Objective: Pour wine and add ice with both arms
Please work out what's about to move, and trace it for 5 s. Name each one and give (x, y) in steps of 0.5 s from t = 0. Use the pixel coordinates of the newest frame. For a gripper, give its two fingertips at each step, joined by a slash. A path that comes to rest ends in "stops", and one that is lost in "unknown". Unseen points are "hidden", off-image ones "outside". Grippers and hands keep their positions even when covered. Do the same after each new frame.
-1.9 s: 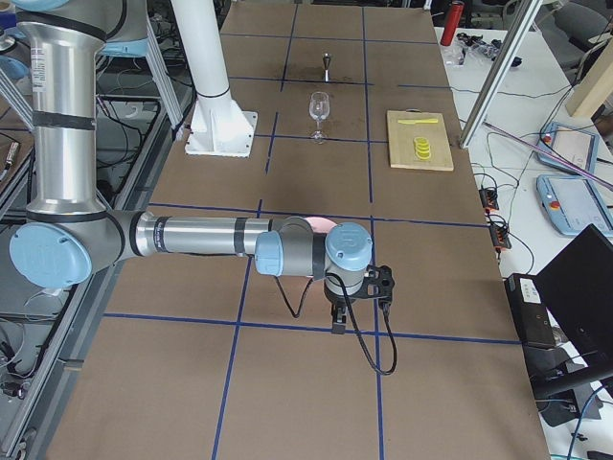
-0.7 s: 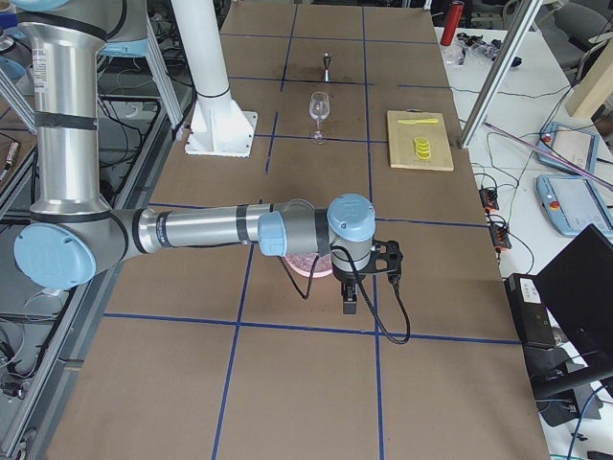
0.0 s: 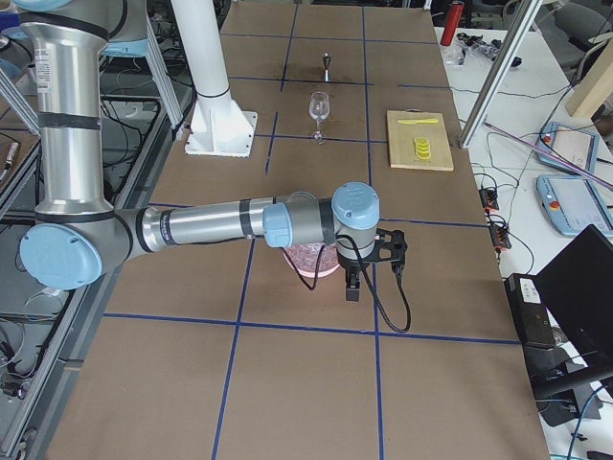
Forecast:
robot's left gripper: outside outside/(330, 3) (325, 4)/(326, 9) (312, 27)/(315, 33) (305, 41)/(308, 48) (308, 47)/(311, 55) (313, 56)/(315, 64) (317, 59)/(318, 68) (321, 60)/(322, 70) (325, 59)/(327, 69) (327, 62)/(329, 71)
robot's right gripper: (354, 261)/(353, 294) (355, 258)/(354, 291) (356, 252)/(354, 285) (358, 247)/(356, 280) (359, 245)/(358, 278) (359, 245)/(357, 278) (358, 244)/(357, 277) (358, 242)/(357, 274) (358, 238)/(356, 270) (359, 231)/(358, 262) (360, 223)/(357, 254)

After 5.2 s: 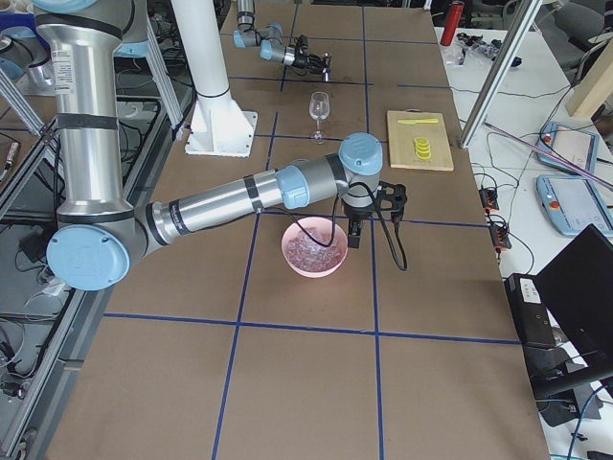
steel jigger: (327, 67) (329, 62) (332, 57) (335, 53) (337, 51) (340, 48) (339, 50) (334, 56) (327, 65) (322, 74) (322, 75)
robot's left gripper: (328, 64)/(329, 70) (330, 66)/(330, 68) (333, 60)/(334, 62) (339, 48)/(340, 51) (342, 47)/(342, 50) (345, 47)/(344, 50) (345, 48)/(344, 51) (338, 57)/(337, 60) (330, 70)/(328, 74) (327, 74)/(325, 78) (327, 76)/(325, 81)
robot's right gripper: (359, 214)/(354, 244) (357, 210)/(353, 239) (358, 205)/(354, 233) (352, 201)/(347, 226) (342, 210)/(336, 235) (332, 222)/(324, 247) (325, 225)/(315, 249) (322, 225)/(312, 249) stops

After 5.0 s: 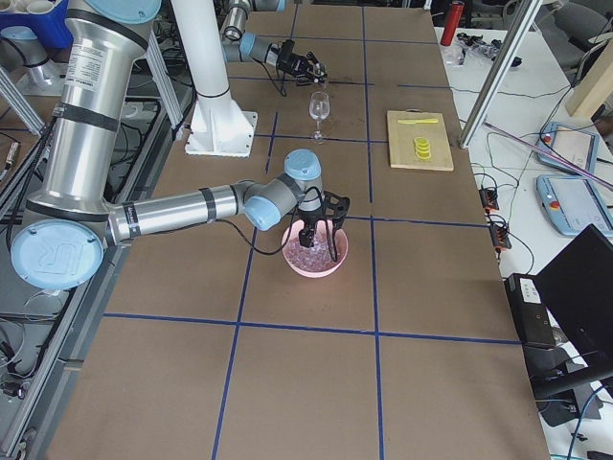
steel jigger: (322, 75) (322, 73) (323, 72) (323, 70) (324, 68) (324, 70) (324, 70) (324, 68) (325, 67) (326, 63) (330, 65)
robot's left gripper: (327, 76)/(325, 81) (329, 73)/(327, 78) (330, 72)/(328, 77) (331, 69)/(329, 74) (332, 65)/(330, 70) (331, 69)/(330, 73) (331, 68)/(330, 73) (332, 67)/(331, 72) stops

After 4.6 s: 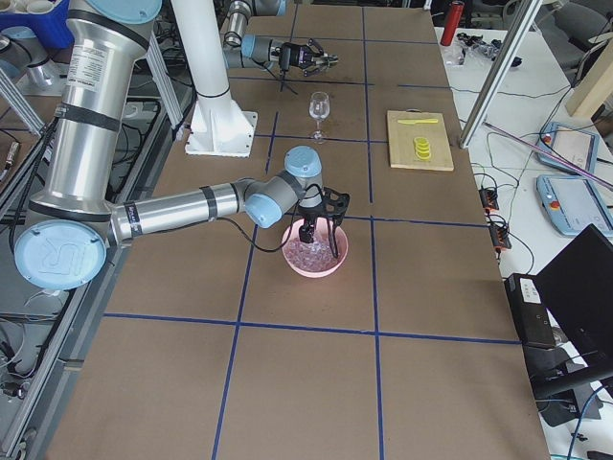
steel jigger: (327, 62) (330, 65) (334, 68) (338, 62) (339, 58) (338, 56) (337, 54) (337, 55) stops
clear ice cube: (318, 247) (318, 247) (318, 247) (318, 247) (318, 247) (318, 247) (318, 247) (318, 244) (319, 241) (319, 238) (324, 223)
robot's right gripper: (320, 216)/(310, 240) (320, 216)/(310, 240) (321, 217)/(311, 241) (320, 226)/(310, 249) (318, 232)/(309, 255) (316, 235)/(308, 254) (316, 238)/(310, 254) (316, 241)/(310, 253) (313, 243)/(311, 249) (315, 237)/(313, 243) (322, 222)/(320, 229)

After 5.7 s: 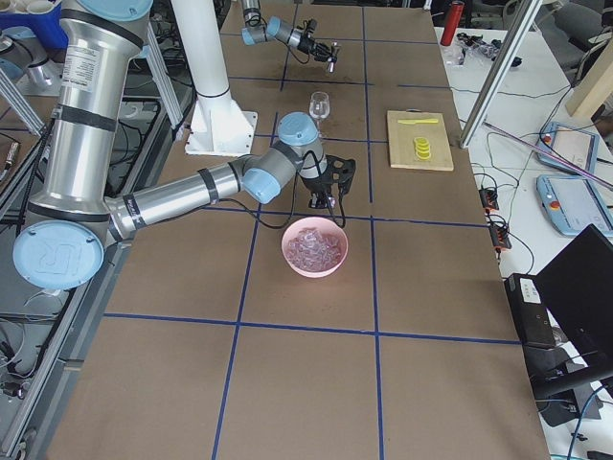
clear ice cube: (330, 201) (333, 191) (334, 184) (335, 182) (335, 181) (335, 180) (335, 178) (337, 168) (339, 156) (339, 134) (338, 112)
robot's left gripper: (336, 58)/(335, 60) (334, 61)/(333, 63) (333, 63)/(332, 65) (332, 65)/(331, 67) (331, 66)/(331, 69) (331, 66)/(330, 69) (331, 63)/(329, 70) (327, 65)/(324, 74) (319, 60)/(314, 69) (307, 58)/(301, 67) (295, 56)/(289, 65)
robot's right gripper: (329, 200)/(327, 207) (331, 187)/(329, 194) (333, 180)/(332, 188) (333, 178)/(332, 186) (333, 178)/(332, 186) (333, 178)/(332, 186) (333, 176)/(332, 184) (333, 172)/(332, 180) (336, 155)/(335, 163) (339, 130)/(338, 137) (335, 109)/(335, 116)

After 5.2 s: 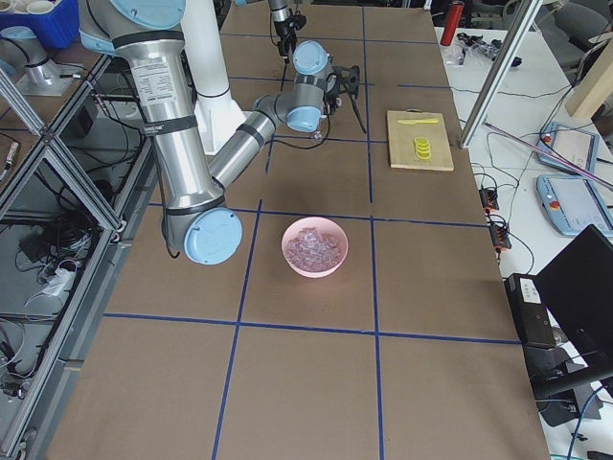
clear ice cube: (338, 102) (331, 90) (325, 88) (320, 91) (320, 95) (319, 110) stops
robot's left gripper: (294, 54)/(287, 62) (301, 46)/(293, 54) (303, 40)/(295, 46) (302, 38)/(294, 44) (307, 32)/(299, 38) (326, 21)/(318, 30) (353, 3)/(346, 14) outside/(367, 4) outside outside outside
robot's right gripper: (335, 99)/(335, 106) (330, 84)/(329, 91) (322, 87)/(321, 93) (317, 89)/(317, 95) (317, 87)/(316, 96) (316, 77)/(314, 100) (318, 76)/(315, 99) (344, 87)/(343, 109) (369, 128)/(372, 148) (378, 173)/(387, 194) (360, 218)/(367, 246)

